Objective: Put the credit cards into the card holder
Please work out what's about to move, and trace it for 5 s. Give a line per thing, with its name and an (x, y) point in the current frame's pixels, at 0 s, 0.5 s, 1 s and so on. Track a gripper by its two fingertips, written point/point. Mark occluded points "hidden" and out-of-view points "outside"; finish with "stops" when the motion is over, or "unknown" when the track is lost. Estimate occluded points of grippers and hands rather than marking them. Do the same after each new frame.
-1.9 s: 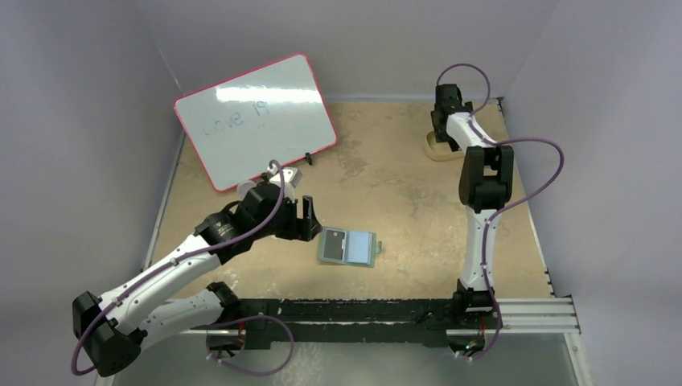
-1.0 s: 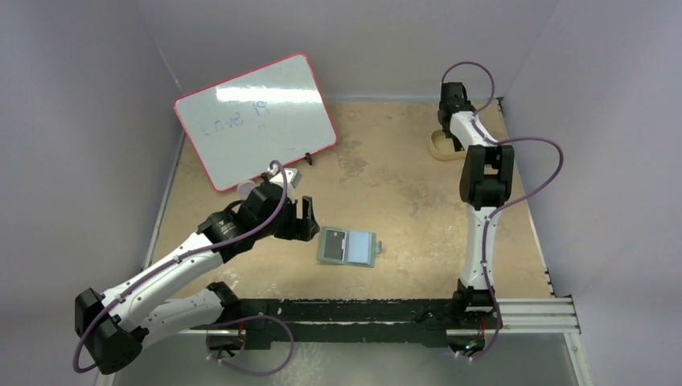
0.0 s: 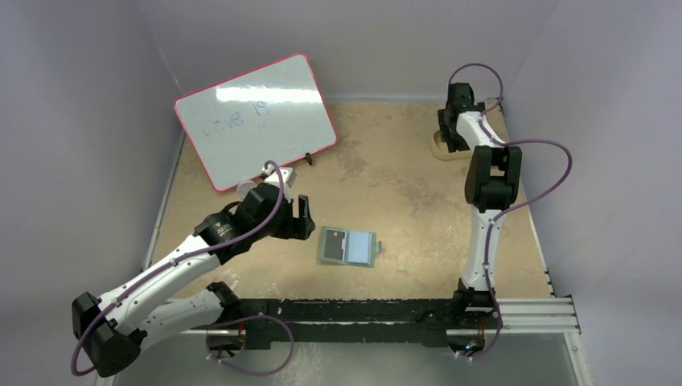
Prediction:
robot's right gripper: (456, 139)/(482, 135) (458, 142)/(478, 139) (464, 137)/(470, 136) (460, 139)/(466, 139) (459, 139)/(470, 138) (466, 140)/(475, 139) (473, 139)/(478, 138) (461, 139)/(481, 138) (456, 137)/(475, 139) (444, 139)/(454, 141) (442, 144)/(448, 145)

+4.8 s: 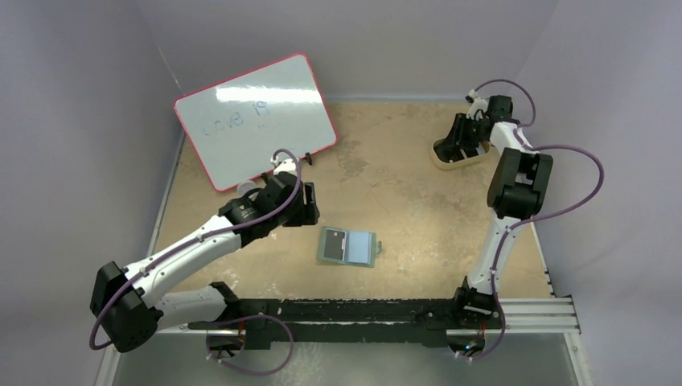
beige oval tray: (461, 151) (460, 152) (459, 152) (458, 156) (452, 165) (448, 173) (447, 176) (446, 177) (444, 177) stops
silver card with black stripe: (469, 149) (467, 149) (466, 149) (464, 152) (457, 161) (452, 168) (451, 172) (450, 174) stops
robot's left gripper: (297, 213)/(318, 213) (295, 217)/(315, 216) (306, 210)/(324, 209) (313, 205)/(331, 204) (333, 194)/(343, 192) (371, 190)/(379, 185) (415, 190)/(422, 184) (416, 187)/(424, 181) (412, 180)/(417, 177) (405, 175)/(410, 172) (405, 174)/(410, 171)
robot's right gripper: (442, 144)/(449, 145) (440, 144)/(446, 146) (451, 138)/(474, 142) (451, 136)/(474, 139) (440, 149)/(449, 152) (439, 155)/(448, 158) (438, 162)/(448, 166) (442, 157)/(451, 161) (445, 163)/(452, 165) stops

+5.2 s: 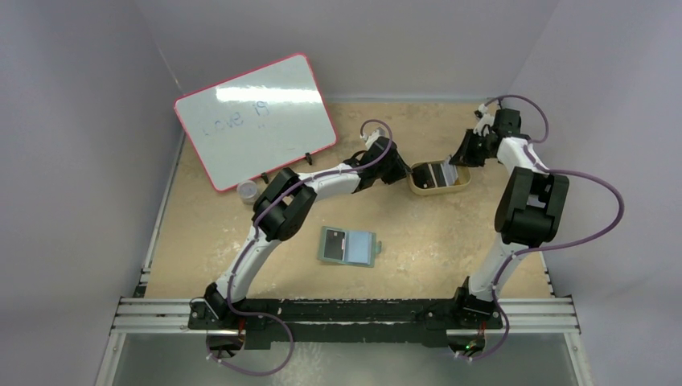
silver card with black stripe: (447, 173) (453, 167) (464, 154) (443, 148) (414, 150) (412, 148) (410, 151) (407, 152) (396, 165) (361, 215) (338, 246)
robot's left gripper: (405, 174)/(410, 171) (404, 174)/(409, 171) (400, 175)/(407, 172) (381, 146)/(393, 140) (391, 147)/(398, 141) (400, 142)/(401, 140) (397, 151)/(401, 146) (398, 149)/(401, 145) (394, 156)/(394, 156) (356, 212)/(356, 212) (336, 240)/(336, 239)
robot's right gripper: (450, 162)/(450, 162) (453, 158)/(453, 158) (470, 147)/(470, 147) (442, 140)/(442, 140) (420, 142)/(420, 142) (419, 139)/(419, 139) (418, 142)/(418, 142) (414, 142)/(414, 142) (409, 152)/(413, 153) (404, 191)/(412, 195) (388, 221)/(399, 225)

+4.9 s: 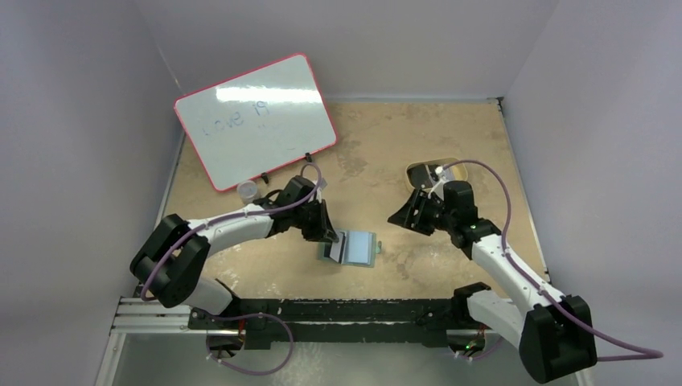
silver card with black stripe: (338, 246) (339, 245) (342, 243) (343, 244) (343, 245) (345, 246) (349, 246) (354, 248) stops
robot's left gripper: (337, 239)/(338, 239) (338, 237)/(339, 236) (339, 234)/(340, 234) (340, 237)/(340, 237) (340, 237)/(341, 237) (339, 238)/(339, 238) (344, 238)/(344, 238) (350, 240)/(350, 240) (340, 235)/(347, 233) (346, 242)/(350, 242) (354, 241)/(360, 240)
robot's right gripper: (389, 219)/(400, 223) (378, 231)/(391, 235) (373, 241)/(383, 243) (379, 245)/(381, 245) (380, 245)/(380, 245) (378, 243)/(379, 243) stops

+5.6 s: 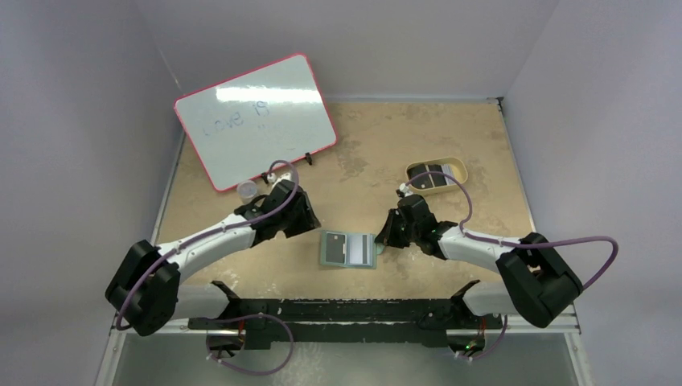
green card holder: (348, 250) (348, 250) (360, 248) (366, 249) stops
robot's left gripper: (308, 229)/(319, 225) (316, 244)/(318, 243) (341, 241)/(343, 240) (363, 244)/(366, 243) (366, 244)/(368, 244) (366, 243)/(369, 243) (361, 240)/(364, 240) stops
robot's right gripper: (376, 240)/(376, 240) (375, 240)/(375, 240) (374, 234)/(381, 235) (383, 233)/(387, 234) (390, 244)/(392, 244) (383, 242)/(384, 242) (381, 242)/(382, 243) (380, 243)/(381, 243) (378, 243)/(380, 244) stops

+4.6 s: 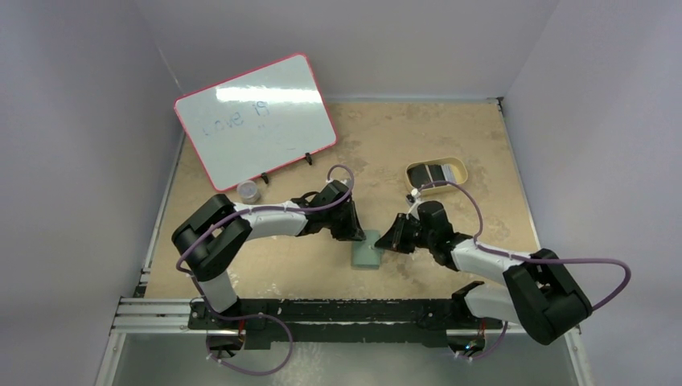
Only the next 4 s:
green card holder: (367, 250) (367, 250) (367, 250) (366, 250) (360, 246) (354, 243) (354, 243) (355, 242) (361, 238)
robot's left gripper: (362, 238)/(365, 237) (362, 237)/(365, 237) (362, 237)/(365, 237) (362, 237)/(365, 237) (363, 234)/(366, 233) (361, 233)/(363, 232) (332, 222)/(336, 220) (336, 231)/(340, 230) (323, 208)/(337, 205)
robot's right gripper: (375, 244)/(376, 244) (373, 244)/(374, 244) (370, 244)/(371, 245) (371, 244)/(371, 244) (363, 245)/(363, 245) (360, 244)/(360, 244) (358, 243)/(358, 243) (357, 243)/(357, 243) (361, 208)/(371, 209)

